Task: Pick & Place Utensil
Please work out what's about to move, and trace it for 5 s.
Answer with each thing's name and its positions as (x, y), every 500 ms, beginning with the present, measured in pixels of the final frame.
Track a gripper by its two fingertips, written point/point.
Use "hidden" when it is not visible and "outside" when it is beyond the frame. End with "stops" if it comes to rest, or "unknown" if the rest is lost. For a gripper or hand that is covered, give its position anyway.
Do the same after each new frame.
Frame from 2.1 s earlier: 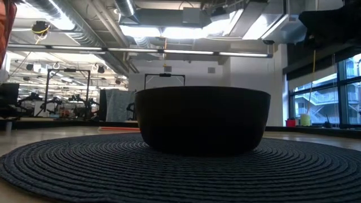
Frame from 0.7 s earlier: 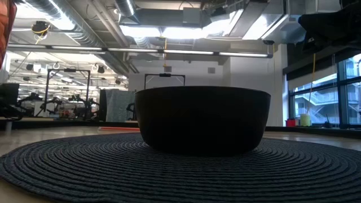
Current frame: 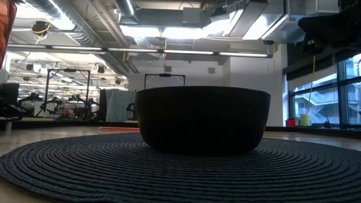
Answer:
copper faceted cup: (5, 37) (5, 37) (5, 37) (5, 37) (5, 37) (8, 54) (51, 31) (94, 6) (93, 14) (132, 18) (191, 37)
robot's left gripper: outside outside outside outside outside outside outside outside outside outside (183, 15)/(183, 15)
robot's right gripper: (305, 15)/(303, 16) (305, 16)/(303, 18) (305, 18)/(303, 19) (305, 19)/(303, 20) (305, 19)/(303, 20) (305, 19)/(303, 20) (305, 19)/(303, 20) (304, 21)/(303, 22) (304, 21)/(303, 22) (304, 25)/(302, 26) (304, 29)/(302, 30)

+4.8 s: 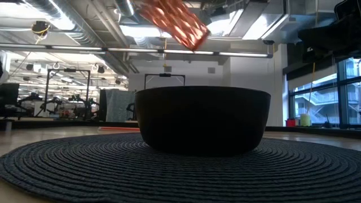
copper faceted cup: (174, 20) (217, 63) (222, 73) (227, 83) (231, 90) (235, 93) (238, 96) stops
robot's left gripper: outside (209, 32)/(209, 32) (231, 47)/(231, 47) (223, 52)/(223, 52) (223, 66)/(223, 66) (229, 62)/(228, 61) (232, 50)/(229, 50) outside outside (110, 4)/(109, 4) (93, 6)/(93, 6)

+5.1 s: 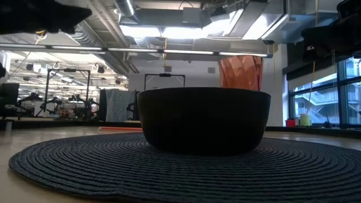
robot's left gripper: (91, 12)/(91, 12) (95, 25)/(95, 25) (96, 29)/(95, 29) (96, 29)/(95, 29) (99, 40)/(99, 39) (95, 25)/(95, 25) outside outside (118, 16)/(118, 16) (126, 54)/(126, 54) (135, 95)/(135, 95)
robot's right gripper: (308, 26)/(306, 27) (292, 32)/(292, 33) (294, 37)/(293, 38) (294, 37)/(293, 38) (295, 36)/(294, 37) outside outside outside (271, 21)/(271, 21) (256, 29)/(256, 29) (254, 47)/(254, 47)

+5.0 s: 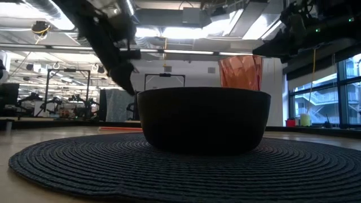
red straw: (127, 129) (127, 129) (127, 129) (127, 129) (135, 107) (149, 71) (168, 38) (185, 17) (188, 18) stops
robot's left gripper: (135, 95)/(135, 95) (131, 116)/(131, 117) (122, 119)/(122, 121) (112, 132)/(111, 134) (113, 133)/(112, 133) (134, 93)/(134, 93) (165, 41)/(165, 41) (182, 31)/(182, 31) stops
robot's right gripper: (254, 47)/(254, 47) (251, 22)/(251, 22) (251, 19)/(251, 19) (253, 11)/(253, 11) (253, 9)/(253, 9) (252, 13)/(252, 13) outside/(253, 0) outside outside outside outside

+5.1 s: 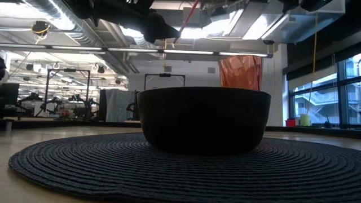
red straw: (188, 18) (188, 19) (197, 20) (224, 7) (235, 13) (238, 32) (234, 50) (232, 58) (229, 63) (225, 67) (225, 67)
robot's left gripper: (182, 33)/(182, 33) (178, 40)/(178, 40) (152, 57)/(152, 59) (127, 61)/(127, 61) (124, 65)/(124, 65) (124, 65)/(124, 65) (124, 65)/(124, 65) (124, 65)/(124, 65) (124, 65)/(124, 65) (124, 65)/(124, 65) (125, 61)/(125, 61)
robot's right gripper: outside outside outside outside outside outside outside (223, 3)/(222, 5) outside outside outside

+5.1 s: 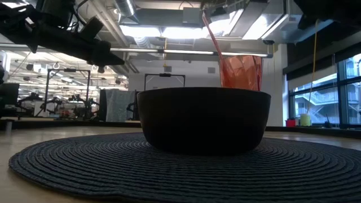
robot's left gripper: (125, 61)/(125, 61) (125, 62)/(125, 62) (125, 61)/(125, 61) (125, 61)/(125, 61) (125, 61)/(125, 61) (125, 60)/(125, 60) (126, 59)/(126, 59) (133, 56)/(133, 56) (162, 87)/(162, 87) (181, 112)/(182, 112) (181, 128)/(182, 130)
robot's right gripper: outside (286, 6)/(286, 7) (280, 20)/(280, 20) (282, 19)/(282, 20) (282, 20)/(281, 20) (276, 27)/(276, 27) (275, 25)/(275, 25) (276, 22)/(275, 22) (272, 25)/(272, 25) (272, 24)/(272, 25) (273, 22)/(273, 22)

